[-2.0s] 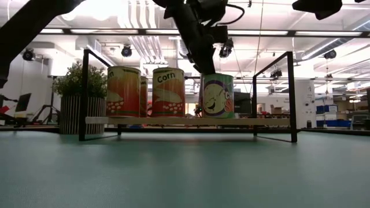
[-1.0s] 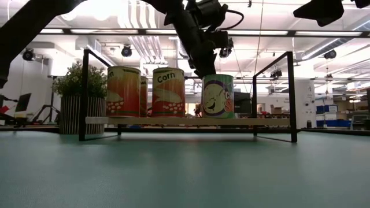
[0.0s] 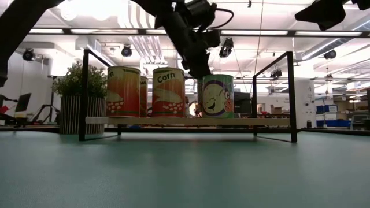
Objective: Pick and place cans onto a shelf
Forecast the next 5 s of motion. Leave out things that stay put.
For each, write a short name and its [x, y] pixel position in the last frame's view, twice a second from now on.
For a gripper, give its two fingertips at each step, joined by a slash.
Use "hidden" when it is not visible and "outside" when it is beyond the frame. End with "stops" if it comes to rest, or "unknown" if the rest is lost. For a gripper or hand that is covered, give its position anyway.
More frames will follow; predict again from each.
robot's left gripper: [211, 84]/[213, 84] [209, 88]/[211, 88] [208, 89]/[210, 89] [208, 89]/[210, 89] [208, 89]/[210, 89] [207, 85]/[210, 84] [207, 87]/[210, 86] [221, 52]/[221, 47] [205, 17]/[204, 17] outside outside
robot's right gripper: outside/[298, 13] outside/[298, 13] outside/[298, 14] outside/[298, 14] outside/[298, 14] outside/[298, 14] outside/[298, 14] outside/[298, 14] outside/[294, 17] outside/[253, 5] [210, 38]/[210, 38]

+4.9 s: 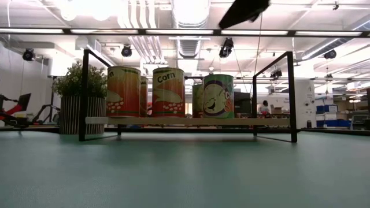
tall green-labelled can: [205, 101] [205, 101] [205, 101] [214, 101] stops
robot's right gripper: [219, 28]/[219, 28] [204, 77]/[204, 77] [206, 90]/[206, 90] [214, 89]/[214, 89] [213, 88]/[213, 88] [212, 72]/[212, 72] outside outside outside outside outside

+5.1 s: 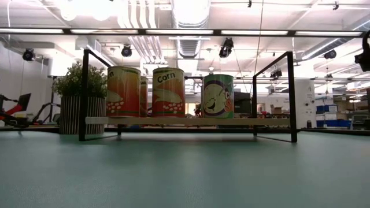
short pineapple rings can: hidden hidden hidden [334, 24] [266, 17] [252, 41] [255, 67] [257, 93] [261, 107] [260, 102] [257, 86]
robot's right gripper: outside outside outside [321, 11]/[329, 38] [247, 6]/[254, 20] [258, 48]/[248, 51] [262, 82]/[250, 83] [263, 104]/[250, 102] [271, 113]/[257, 109] [260, 107]/[249, 102] [261, 83]/[251, 84]

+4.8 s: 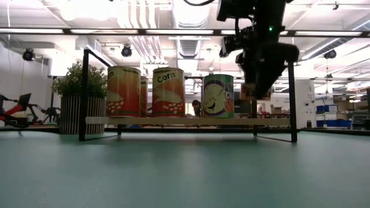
short pineapple rings can: [256, 92] [258, 78] [259, 73] [260, 101] [263, 105] [260, 109] [258, 110] [258, 110] [257, 110] [259, 110] [262, 110]
robot's right gripper: [260, 97]/[250, 94] [256, 53]/[246, 59] [258, 81]/[250, 80] [264, 106]/[254, 103] [267, 111]/[257, 106] [260, 106]/[253, 102] [259, 100]/[251, 97] [260, 99]/[255, 97] [261, 102]/[261, 102] [264, 105]/[264, 105] [268, 104]/[268, 104]

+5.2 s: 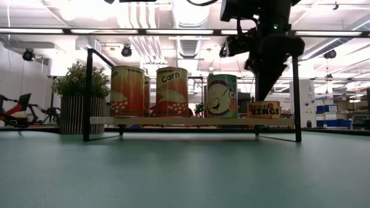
robot's left gripper: outside outside outside [90, 64]/[90, 62] [105, 67]/[105, 67] [125, 68]/[126, 69] [131, 67]/[133, 67] [103, 25]/[102, 21] outside outside outside
robot's right gripper: [263, 99]/[263, 99] [261, 73]/[260, 73] [250, 2]/[250, 2] outside outside outside outside outside stops

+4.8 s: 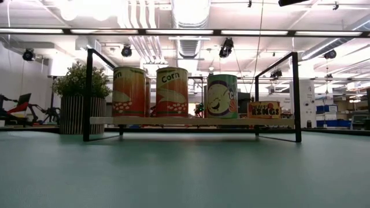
dark blue and yellow can: hidden hidden hidden hidden hidden hidden [138, 2] [157, 21] [161, 56] [160, 62] [160, 68]
robot's left gripper: outside outside outside outside outside outside outside [149, 7]/[162, 2] [154, 48]/[167, 47] [155, 57]/[167, 56] [153, 61]/[164, 60]
robot's right gripper: [280, 1]/[280, 1] [280, 1]/[280, 1] [280, 1]/[280, 1] [280, 2]/[280, 2] [280, 2]/[280, 2] [280, 1]/[280, 1] [280, 1]/[280, 1] [280, 1]/[280, 1] [281, 2]/[281, 2] [283, 9]/[283, 9] [284, 9]/[284, 9]

